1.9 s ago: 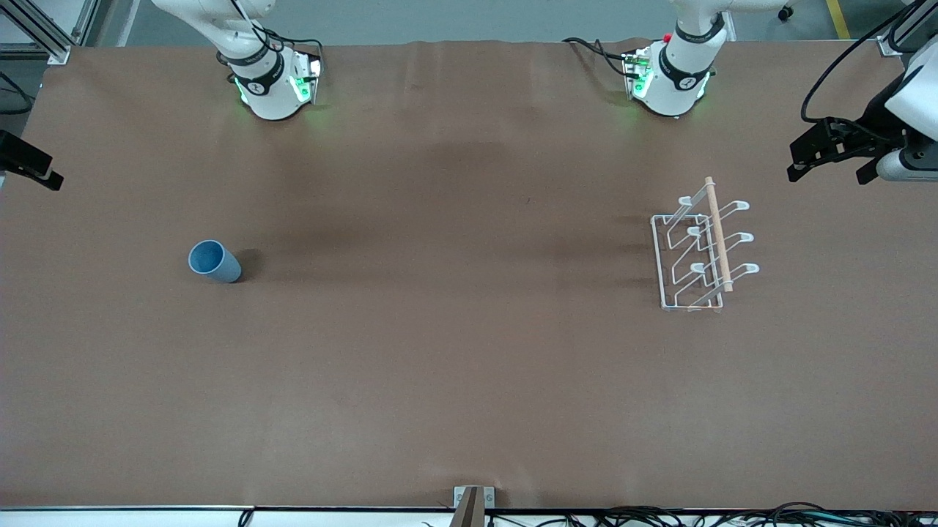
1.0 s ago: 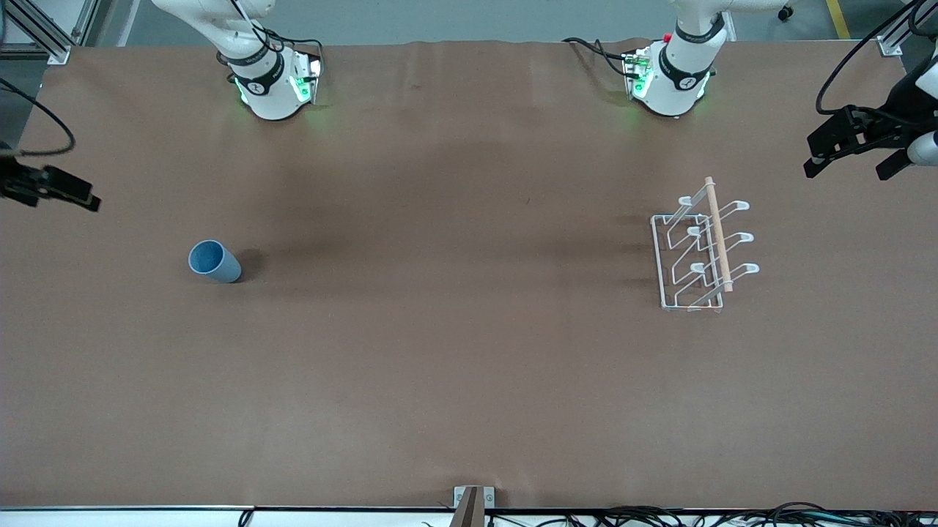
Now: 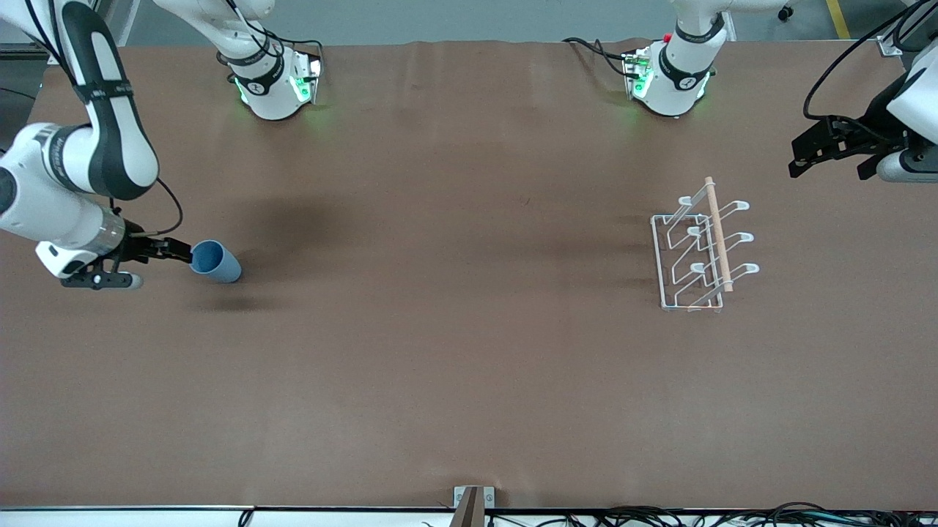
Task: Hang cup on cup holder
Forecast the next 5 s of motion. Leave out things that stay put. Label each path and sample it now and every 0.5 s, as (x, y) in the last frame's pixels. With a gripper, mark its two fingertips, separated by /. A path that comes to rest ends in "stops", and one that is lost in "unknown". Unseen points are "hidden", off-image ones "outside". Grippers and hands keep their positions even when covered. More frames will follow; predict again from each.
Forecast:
blue cup: (214, 262) (214, 262) (214, 262) (211, 264) (204, 269) (198, 275) (258, 265) (337, 231) (394, 194) (420, 174) (427, 171)
robot's left gripper: (794, 173)/(857, 174) (791, 175)/(854, 176) (791, 181)/(854, 182) (791, 183)/(853, 185) (787, 183)/(850, 185) (787, 182)/(850, 184) (787, 182)/(850, 184) (791, 183)/(854, 184) (771, 176)/(834, 196) (656, 157)/(703, 196) (551, 136)/(576, 183)
robot's right gripper: (147, 258)/(188, 258) (168, 267)/(206, 266) (179, 267)/(206, 265) (194, 265)/(196, 265) (175, 276)/(177, 276) (156, 282)/(158, 282) (244, 269)/(246, 268) (338, 235)/(339, 234) (389, 193)/(390, 193) (412, 175)/(412, 174) (418, 172)/(418, 172)

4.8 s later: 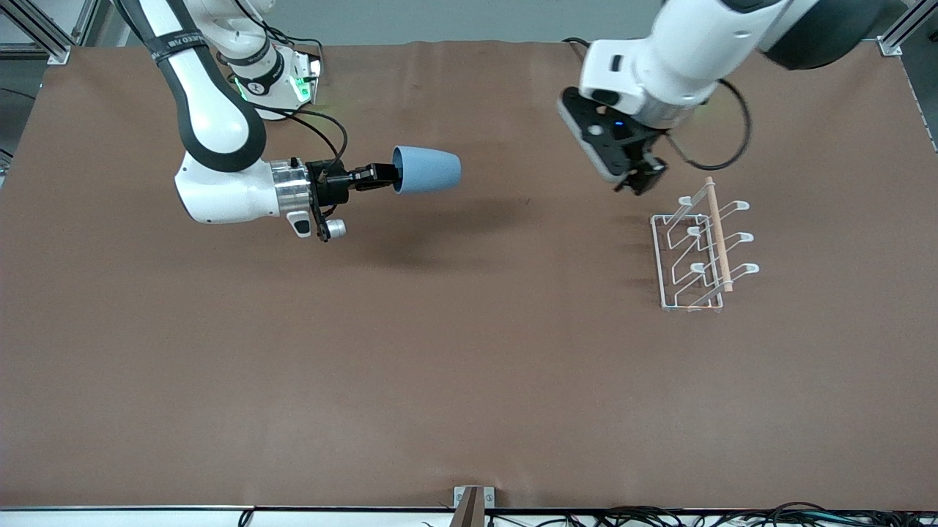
blue cup: (427, 170) (429, 172) (431, 174) (432, 174) (432, 174) (436, 178) (474, 192) (544, 204) (615, 214) (658, 221) (686, 235)
robot's left gripper: (587, 141)/(618, 187) (491, 129)/(506, 176) (449, 146)/(462, 193) (431, 149)/(443, 195) (433, 157)/(442, 193) (435, 159)/(445, 196) (475, 175)/(480, 211) (542, 193)/(546, 228) (623, 200)/(627, 234) (670, 204)/(672, 238) (696, 222)/(697, 257)
robot's right gripper: (416, 172)/(417, 172) (419, 173)/(420, 173) (423, 174)/(423, 174) (423, 174)/(424, 174) (424, 174)/(424, 174) (423, 175)/(425, 173) (413, 176)/(424, 169) (328, 207)/(342, 201) (183, 241)/(214, 239) (77, 252)/(126, 254) (2, 206)/(60, 213)

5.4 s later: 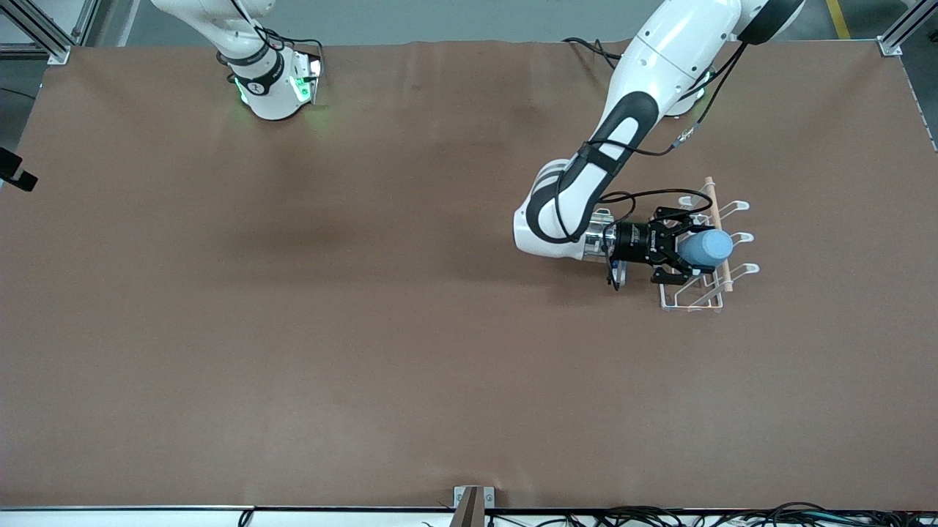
blue cup: (705, 249) (701, 259) (697, 266) (691, 269) (685, 272) stops
robot's left gripper: (716, 232)/(716, 267) (720, 243)/(720, 278) (711, 250)/(709, 283) (711, 244)/(713, 284) (714, 239)/(723, 279) (721, 236)/(758, 263) (694, 240)/(751, 248) (714, 223)/(779, 227) (717, 187)/(780, 191) (771, 183)/(834, 188) (786, 182)/(852, 188)
robot's right gripper: outside/(32, 185) outside/(26, 192) outside/(37, 201) outside/(49, 201) stops

